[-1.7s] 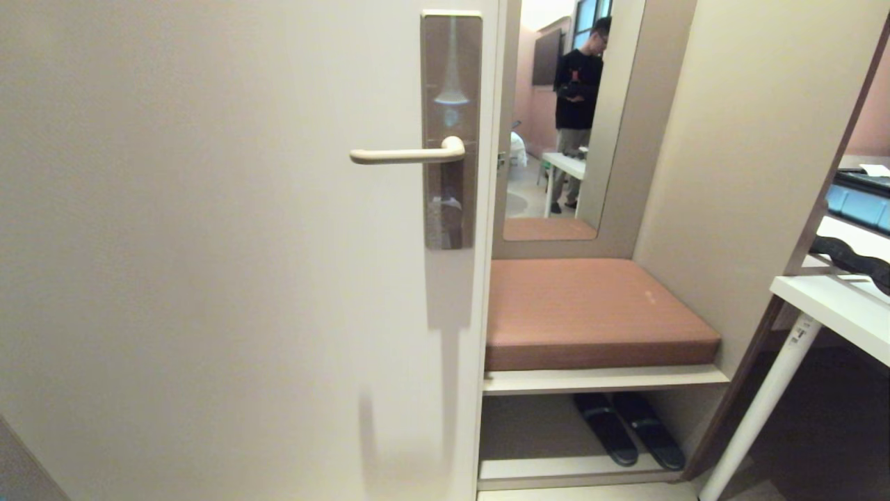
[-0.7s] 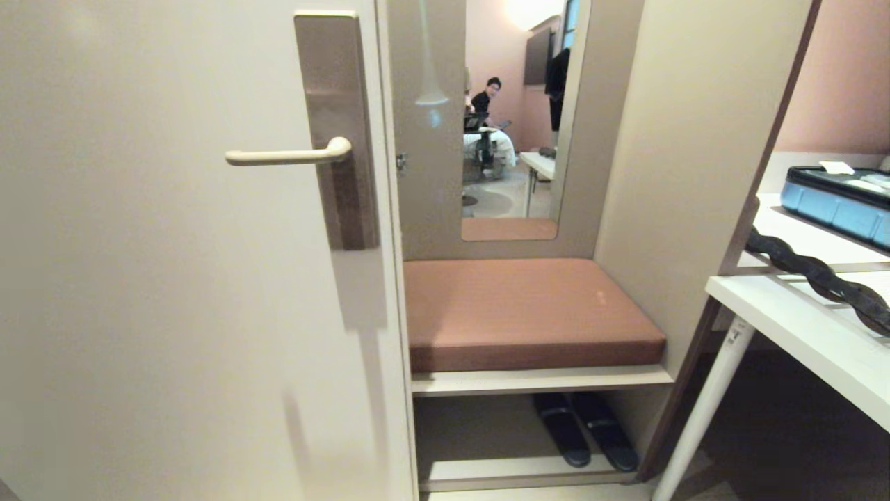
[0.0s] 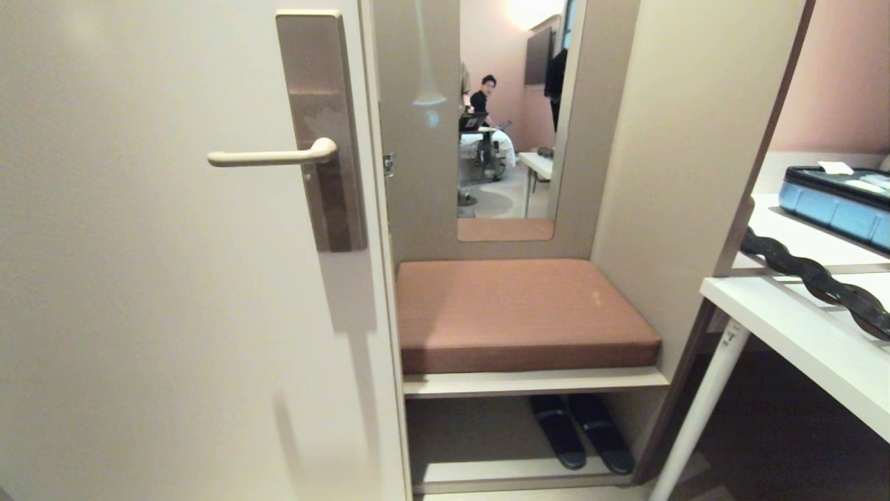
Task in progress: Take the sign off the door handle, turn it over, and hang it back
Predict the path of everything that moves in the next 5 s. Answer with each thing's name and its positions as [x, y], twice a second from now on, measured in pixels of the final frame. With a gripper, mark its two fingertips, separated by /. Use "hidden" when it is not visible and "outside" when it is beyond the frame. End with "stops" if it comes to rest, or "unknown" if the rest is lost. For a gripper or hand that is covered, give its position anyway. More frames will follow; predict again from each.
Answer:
white door hanger sign: hidden hidden hidden [870, 245] [821, 217] [755, 207] [694, 204] [654, 200] [626, 197] [598, 199] [568, 219]
robot's left gripper: outside outside outside outside outside outside [62, 412]/[63, 413] [211, 342]/[211, 343] [314, 289]/[315, 290] [334, 284]/[349, 294] [341, 278]/[374, 307]
robot's right gripper: outside outside outside [857, 229]/[859, 229] [765, 244]/[766, 242] [695, 235]/[696, 234] [638, 235]/[639, 234] [599, 238]/[599, 237] [567, 227]/[568, 226] [545, 244]/[545, 242] [512, 270]/[512, 268]

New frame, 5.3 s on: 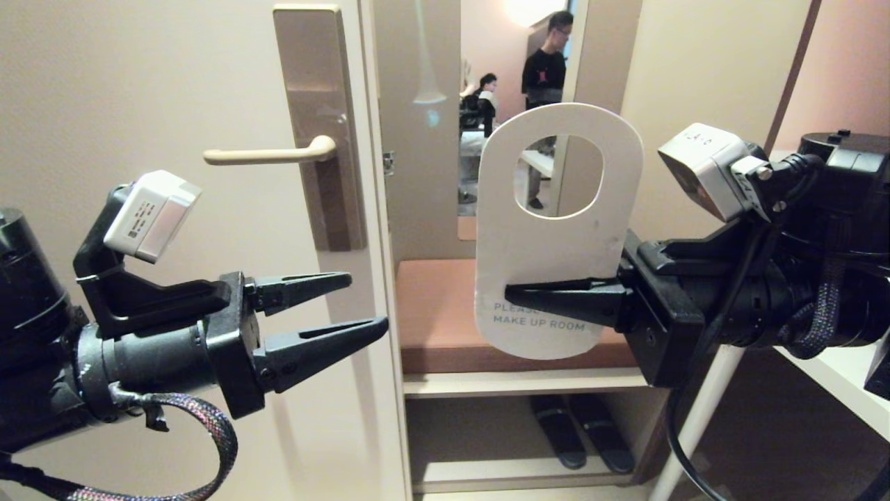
white door hanger sign: [558, 231] [539, 211] [507, 235] [468, 228] [444, 239] [442, 241] [441, 240] [440, 240] [438, 244] [438, 249] [416, 245]
robot's left gripper: [345, 278]/[382, 319] [371, 288]/[412, 342] [399, 290]/[436, 352] [422, 308]/[461, 381] [429, 298]/[469, 368] [445, 313]/[487, 399] [450, 320]/[492, 413] [455, 331]/[486, 404] [466, 359]/[468, 362] stops
robot's right gripper: [506, 283]/[506, 280] [487, 259]/[487, 257] [460, 289]/[460, 287] [416, 284]/[416, 282] [394, 303]/[394, 301] [391, 305]/[391, 302] [390, 303]/[390, 301] [388, 303]/[388, 300] [388, 304]/[388, 302] [387, 314]/[389, 291] [387, 335]/[393, 268]

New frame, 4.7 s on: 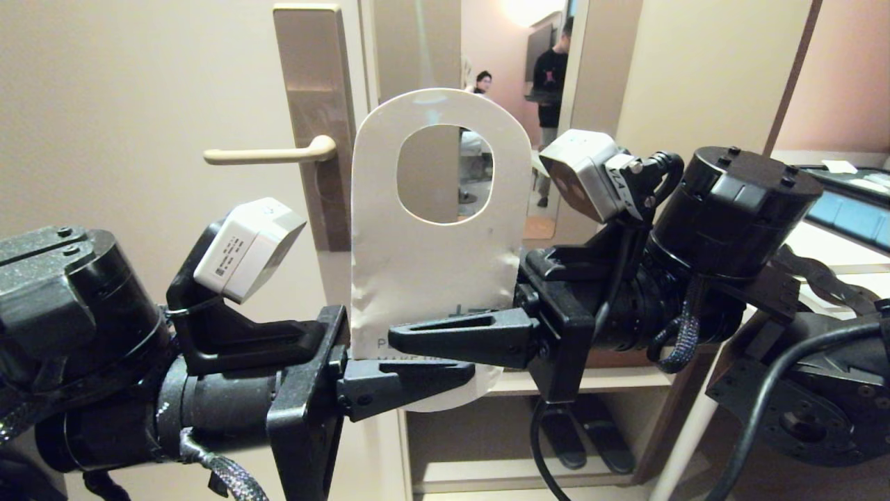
white door hanger sign: [439, 249] [405, 243] [370, 238] [339, 241] [291, 267] [252, 281] [227, 307] [207, 329] [195, 340] [193, 342] [188, 336]
robot's left gripper: [466, 360]/[467, 362] [458, 360]/[459, 363] [410, 341]/[411, 343] [388, 333]/[389, 335] [353, 373]/[354, 375] [324, 371]/[324, 373] [306, 401]/[306, 403] [291, 416]/[291, 419] [282, 430]/[282, 433] stops
robot's right gripper: [385, 324]/[389, 281] [394, 335]/[399, 263] [449, 319]/[447, 253] [522, 308]/[511, 254] [567, 233]/[567, 231] [657, 261]/[657, 260] [741, 351]/[742, 350] [816, 409]/[817, 408] [852, 463]/[854, 463] outside outside

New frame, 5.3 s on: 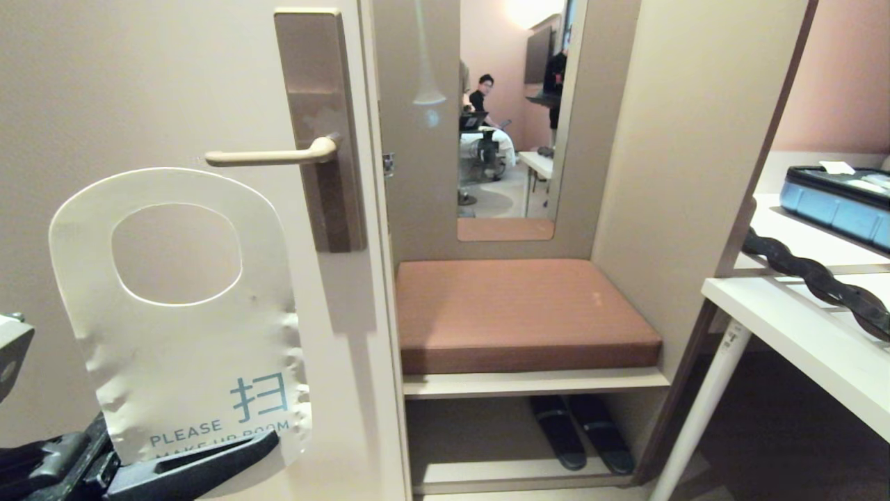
white door hanger sign: [182, 330] [136, 292] [74, 306] [33, 237] [35, 218] [55, 205] [77, 189] [114, 200] [132, 196] [150, 198] [165, 194]
robot's left gripper: [274, 421]/[275, 424] [238, 368]/[239, 370] [160, 370]/[162, 370] [82, 293]/[84, 293] [94, 285]/[96, 285] [108, 279]/[111, 279] [125, 244]/[127, 244] [156, 256]/[158, 256] [172, 244]/[175, 244] [185, 248]/[187, 248] [201, 247]/[203, 247]

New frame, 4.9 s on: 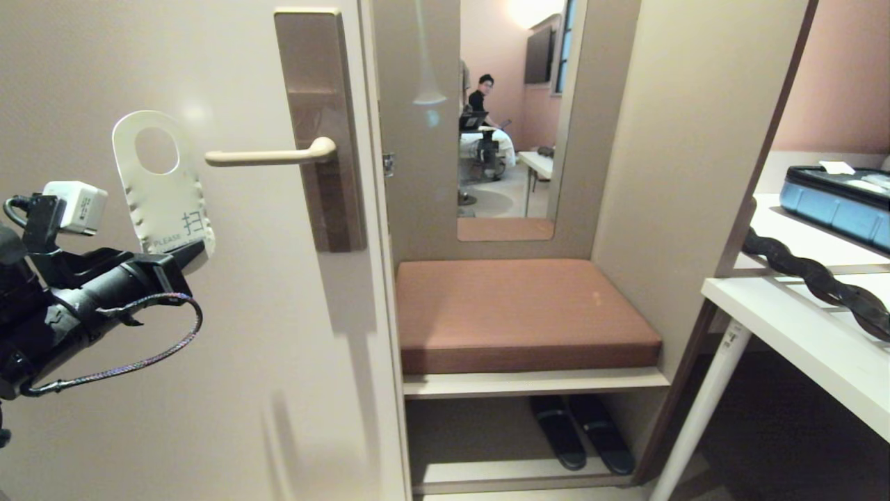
white door hanger sign: [163, 193] [171, 197] [176, 196] [183, 192] [193, 191] [204, 191] [219, 193] [238, 198] [256, 200] [275, 202] [288, 203]
robot's left gripper: [198, 245]/[200, 245] [205, 248]/[207, 248] [206, 242]/[208, 242] [212, 240]/[214, 240] [226, 239]/[227, 239] [231, 236]/[233, 237] [247, 238]/[248, 239] [256, 241]/[258, 241] [272, 243]/[274, 243] [292, 245]/[294, 245] [301, 246]/[303, 247]

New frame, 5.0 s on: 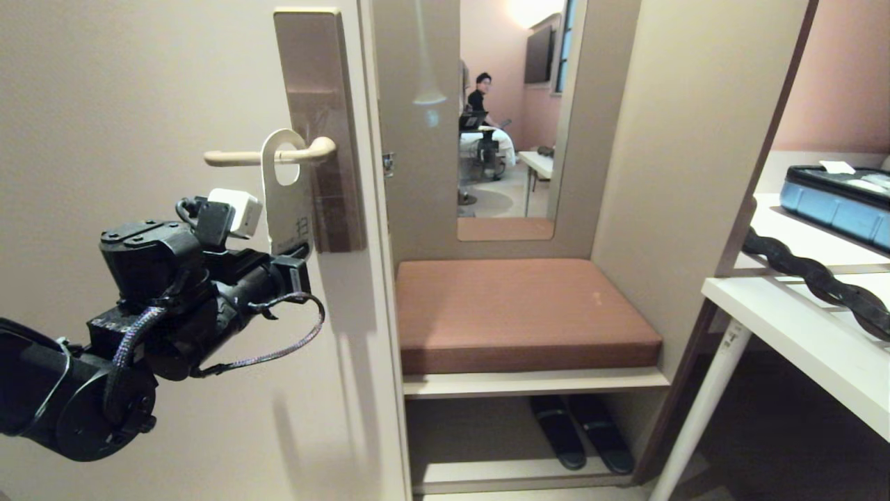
robot's left gripper: [301, 246]/[303, 247] [307, 250]/[309, 250] [301, 250]/[303, 250] [304, 243]/[315, 244] [287, 243]/[335, 248] [275, 249]/[340, 258] [245, 266]/[321, 277] [249, 260]/[304, 268] [269, 268]/[270, 268] [259, 267]/[261, 268] [270, 232]/[272, 232]

